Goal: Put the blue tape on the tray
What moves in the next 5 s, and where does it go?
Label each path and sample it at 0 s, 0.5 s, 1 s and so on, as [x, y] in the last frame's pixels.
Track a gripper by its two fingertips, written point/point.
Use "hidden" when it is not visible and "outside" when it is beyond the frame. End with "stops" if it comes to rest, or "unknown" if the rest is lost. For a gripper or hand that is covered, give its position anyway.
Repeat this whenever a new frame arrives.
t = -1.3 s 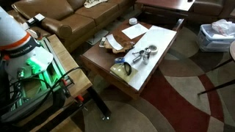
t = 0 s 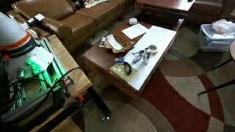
robot gripper: [78, 11]/[83, 8] [82, 26]/[89, 22] [85, 41]/[94, 37] [89, 56]/[100, 52] [91, 61]/[101, 58] [101, 55]/[104, 52] [107, 58]/[109, 55] [112, 61]/[114, 58] [116, 63]/[118, 61] [117, 62]/[117, 61] [117, 59]/[118, 57]

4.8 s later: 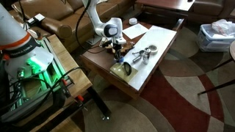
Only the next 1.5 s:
blue tape roll: [119, 59] [119, 52] [117, 45] [118, 43]
robot gripper: [117, 61]/[117, 60] [117, 55]/[118, 54] [116, 47]/[116, 46] [117, 45]/[117, 44]

